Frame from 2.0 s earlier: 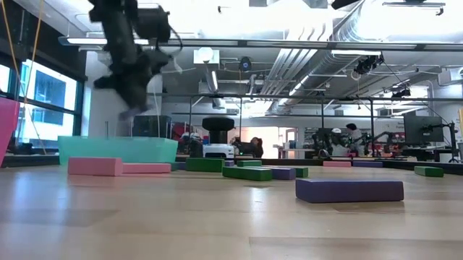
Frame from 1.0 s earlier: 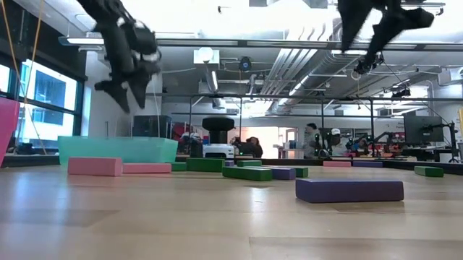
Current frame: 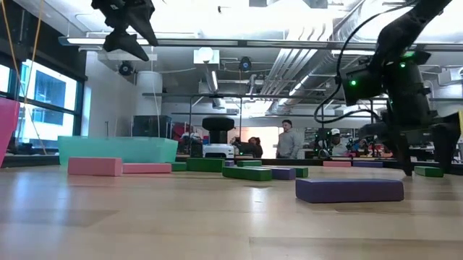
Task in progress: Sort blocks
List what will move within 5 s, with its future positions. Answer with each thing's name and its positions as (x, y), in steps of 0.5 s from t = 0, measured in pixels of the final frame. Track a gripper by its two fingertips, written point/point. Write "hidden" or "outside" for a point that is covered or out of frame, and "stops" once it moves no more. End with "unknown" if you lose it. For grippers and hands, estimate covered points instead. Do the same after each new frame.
green block: (429, 171) (421, 171) (397, 164) (334, 101) hidden hidden hidden hidden hidden hidden hidden
robot's left gripper: (147, 60)/(156, 47) (147, 56)/(154, 41) (147, 52)/(153, 36) (150, 50)/(156, 33) outside outside outside outside outside outside outside
robot's right gripper: (415, 178)/(450, 174) (420, 181)/(444, 178) (424, 177)/(433, 176) (344, 126)/(351, 128) outside outside outside outside outside outside/(270, 2) outside/(268, 5)

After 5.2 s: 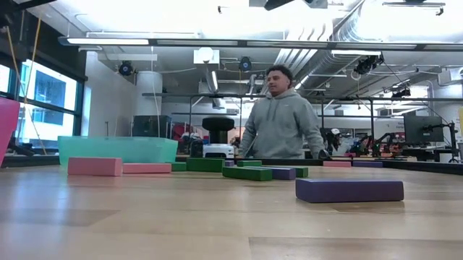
purple block: (349, 191) (349, 191) (349, 191) (344, 189) (289, 104) hidden hidden hidden hidden (150, 90) hidden
robot's left gripper: outside outside (130, 50)/(129, 23) (131, 51)/(129, 24) (141, 43)/(138, 15) outside outside outside (225, 8)/outside (142, 117)/(145, 116) (121, 136)/(135, 132)
robot's right gripper: outside/(267, 9) (261, 12)/(264, 28) (325, 89)/(300, 108) (336, 196)/(311, 192) (277, 144)/(278, 145) outside outside outside outside outside outside

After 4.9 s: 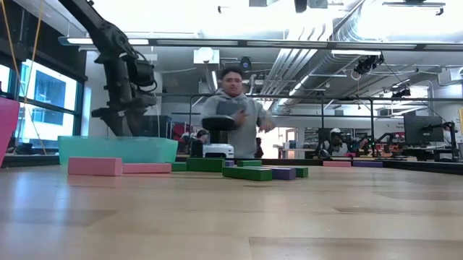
yellow plastic bin: (462, 123) (462, 123) (462, 123) (462, 123) (450, 153) (450, 153) (450, 153) (450, 153) (455, 140) (460, 127) (461, 124)
robot's left gripper: (122, 139)/(135, 137) (158, 90)/(169, 79) (180, 49)/(185, 31) (200, 34)/(207, 15) (207, 40)/(216, 23) (207, 42)/(216, 26) (210, 40)/(217, 22) (210, 40)/(217, 22) (210, 40)/(217, 22) (210, 38)/(216, 20) (207, 29)/(213, 10)
robot's right gripper: outside (260, 10)/(269, 30) (326, 109)/(341, 114) (362, 142)/(362, 141) (359, 152)/(359, 152) (356, 142)/(356, 142) (357, 150)/(361, 149) (355, 166)/(364, 165) (359, 165)/(366, 164) (366, 163)/(371, 162) (332, 146)/(337, 149)

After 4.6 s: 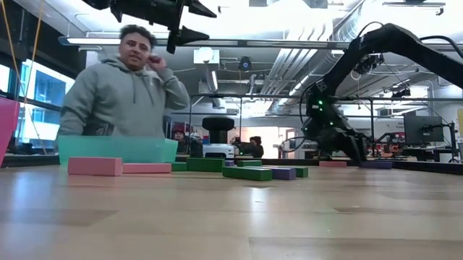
purple block: (375, 165) (356, 165) (337, 165) (333, 165) (321, 165) (300, 165) stops
yellow plastic bin: (461, 124) (461, 124) (461, 124) (461, 124) (461, 124) (461, 124) (461, 124) (461, 124) (459, 127) (449, 140) (438, 154)
robot's left gripper: (209, 36)/(216, 17) (207, 29)/(213, 10) (203, 22)/(206, 2) (174, 7)/outside (161, 4)/outside (166, 15)/outside (170, 18)/(174, 1) (169, 20)/(172, 1) (168, 22)/(171, 5) (176, 33)/(180, 16) (178, 28)/(182, 10)
robot's right gripper: (360, 163)/(366, 163) (332, 145)/(337, 148) (323, 159)/(332, 157) (332, 165)/(338, 163) (314, 163)/(316, 163) (290, 144)/(291, 144) (254, 142)/(270, 143) (293, 117)/(298, 120) outside/(442, 66) outside outside

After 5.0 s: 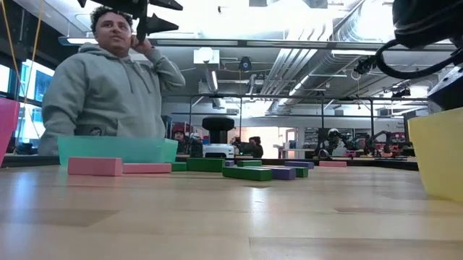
purple block: (300, 165) (300, 165) (300, 165) (300, 165) (297, 150) (243, 45) hidden hidden hidden hidden hidden
robot's left gripper: (178, 28)/(182, 10) (178, 28)/(182, 10) (178, 27)/(182, 9) (178, 28)/(182, 10) (178, 29)/(183, 10) (206, 30)/(204, 5) outside outside outside (186, 37)/(188, 34) (128, 120)/(134, 119)
robot's right gripper: outside outside (301, 118)/(313, 122) (295, 160)/(309, 160) (304, 175)/(307, 175) (241, 50)/(243, 53) outside outside outside (235, 20)/(242, 34) (237, 27)/(244, 39)

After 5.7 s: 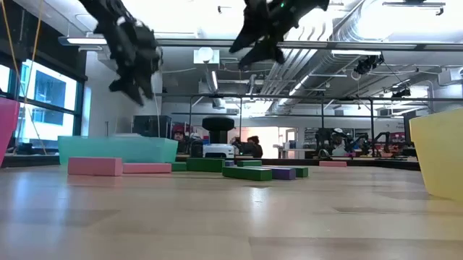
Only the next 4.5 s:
green block: (247, 173) (247, 173) (247, 173) (248, 173) (245, 148) (213, 51) hidden hidden hidden hidden
purple block: (272, 173) (272, 173) (272, 173) (275, 173) (289, 173) stops
robot's left gripper: (143, 105)/(151, 98) (165, 63)/(168, 53) (149, 59)/(150, 48) (126, 61)/(126, 48) (126, 56)/(127, 42) (156, 20)/outside outside outside outside outside
robot's right gripper: (232, 52)/(239, 64) (241, 105)/(244, 119) (231, 124)/(231, 134) (224, 162)/(236, 165) (236, 175)/(239, 175) outside/(203, 3) outside outside outside outside

